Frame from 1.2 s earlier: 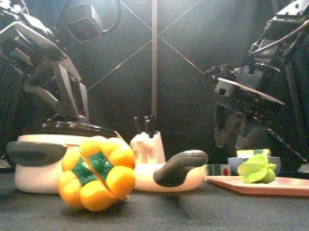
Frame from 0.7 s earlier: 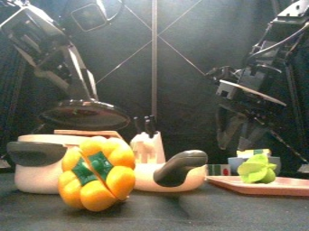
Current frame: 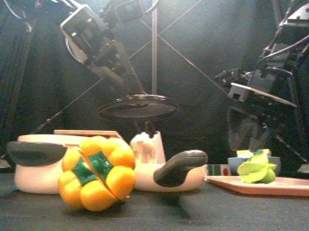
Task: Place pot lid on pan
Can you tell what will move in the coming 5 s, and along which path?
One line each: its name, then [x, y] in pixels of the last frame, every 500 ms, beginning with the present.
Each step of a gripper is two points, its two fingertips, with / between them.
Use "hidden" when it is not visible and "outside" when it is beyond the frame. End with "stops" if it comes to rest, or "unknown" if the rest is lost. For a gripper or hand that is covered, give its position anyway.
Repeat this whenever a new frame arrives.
dark glass pot lid: [138, 108] [147, 122] [155, 137] [161, 150] [160, 155] [161, 157] [162, 157] [163, 158] [162, 159] [162, 162] [162, 165]
left gripper: [137, 97]/[144, 98] [146, 114]/[153, 114] [154, 131]/[162, 130] [161, 145]/[168, 144] [160, 149]/[167, 147] [160, 152]/[167, 150] [161, 152]/[168, 150] [162, 152]/[169, 150] [162, 154]/[169, 152] [161, 156]/[169, 154] [161, 160]/[169, 155]
right gripper: [233, 151]/[254, 152] [236, 152]/[257, 153] [240, 152]/[259, 153] [242, 153]/[261, 154] stops

